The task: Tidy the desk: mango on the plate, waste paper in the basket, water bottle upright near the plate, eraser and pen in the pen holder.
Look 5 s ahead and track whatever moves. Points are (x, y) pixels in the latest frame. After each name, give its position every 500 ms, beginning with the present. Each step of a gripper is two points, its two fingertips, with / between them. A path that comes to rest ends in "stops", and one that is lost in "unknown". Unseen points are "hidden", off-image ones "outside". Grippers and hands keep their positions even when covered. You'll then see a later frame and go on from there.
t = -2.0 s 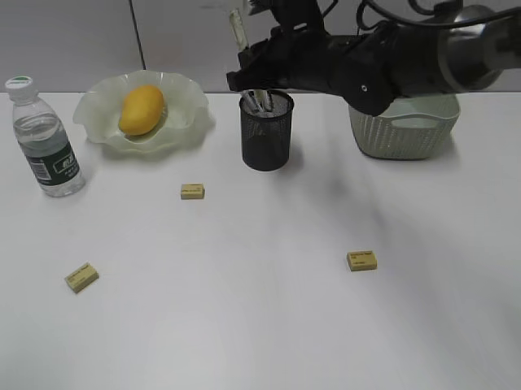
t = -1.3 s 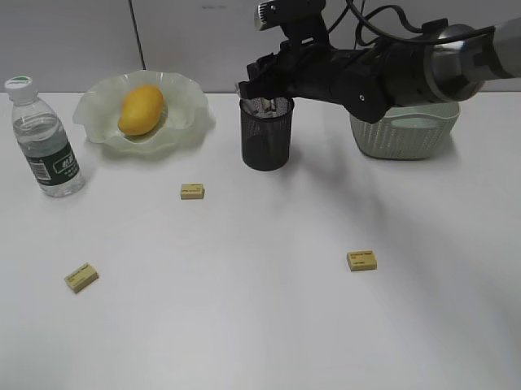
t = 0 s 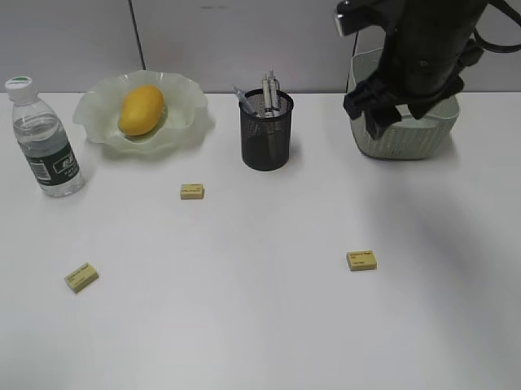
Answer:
robot's left gripper: outside outside outside outside outside outside (25, 249)/(56, 278) (36, 241)/(70, 263) (61, 261)/(90, 281) (74, 272)/(95, 285) (80, 274)/(92, 281)
robot's right gripper: (374, 131)/(413, 114) (403, 168)/(444, 150) (494, 179)/outside outside outside stops

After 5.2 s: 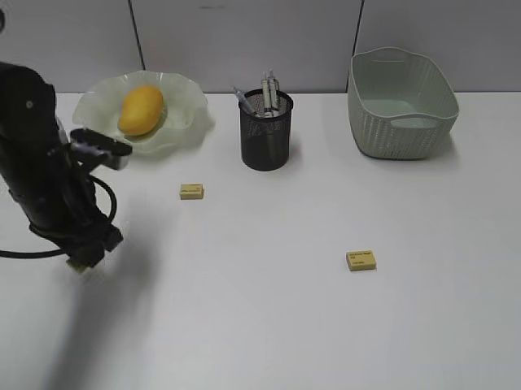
yellow eraser: (82, 260) (127, 137) (181, 117) (234, 98) (273, 91) (265, 133) (260, 150) stops
robot's left gripper: (81, 256)/(94, 263) (124, 124)/(138, 127) (172, 44)/(187, 43) (243, 54)/(256, 52) (269, 84)/(282, 82) (259, 91)/(282, 88) (259, 62)/(286, 59) (224, 106)/(252, 113) (168, 137)/(196, 149) (84, 211)/(112, 230) outside

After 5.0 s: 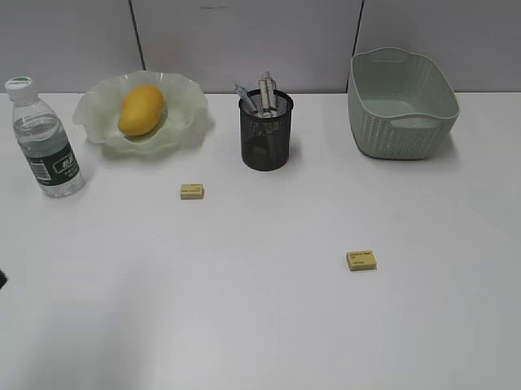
yellow eraser: (361, 260) (361, 260) (361, 260) (361, 260) (361, 260) (361, 260) (362, 260) (363, 259) (349, 212) (309, 58) (288, 83)
robot's right gripper: outside outside outside (479, 256)/outside (369, 226)/(421, 217) (349, 253)/(395, 247) (339, 265)/(383, 259) (350, 265)/(375, 262) (337, 218)/(361, 215) (293, 53)/(317, 54) (270, 84)/(290, 84)

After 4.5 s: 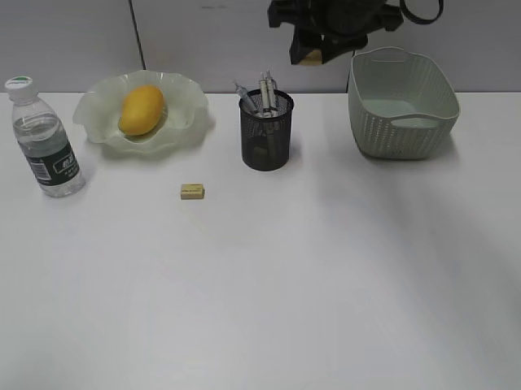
yellow eraser: (309, 57) (288, 82) (276, 117) (276, 136) stops
robot's left gripper: outside outside outside outside outside outside outside outside outside outside (22, 212)/(52, 234)
robot's right gripper: (295, 57)/(318, 57) (270, 82)/(291, 82) (260, 93)/(289, 92) (263, 68)/(301, 63) (296, 81)/(338, 72) (339, 117)/(386, 103) (456, 191)/(511, 168) outside outside stops

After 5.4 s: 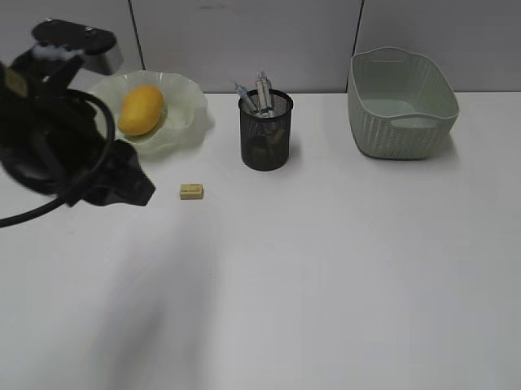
yellow eraser: (192, 191) (192, 191) (192, 191) (192, 191) (192, 191) (191, 191) (188, 192) (182, 169) (192, 135) (230, 90) (254, 76)
robot's left gripper: (117, 178)/(147, 192) (174, 174)/(202, 181) (181, 169)/(208, 169) (173, 192)/(200, 192) (173, 182)/(212, 181) (177, 189)/(211, 187) (177, 190)/(197, 191) (171, 194)/(192, 194) (173, 120)/(195, 118) (223, 64)/(244, 57) (254, 65)/(274, 56)

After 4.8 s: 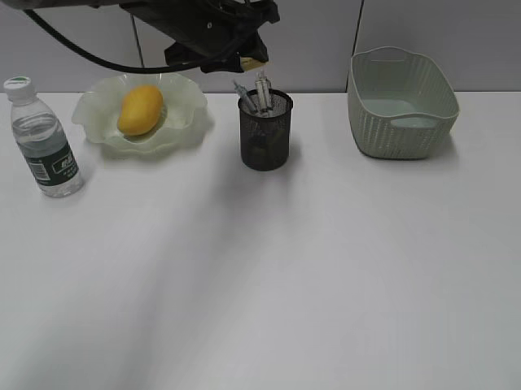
yellow eraser: (252, 63) (256, 96) (260, 129) (262, 142) stops
robot's left gripper: (244, 65)/(264, 56) (256, 77)/(276, 69) (252, 79)/(278, 69) (242, 79)/(272, 71) (169, 88)/(204, 94) (144, 58)/(182, 66) (65, 111)/(105, 124) outside outside stops

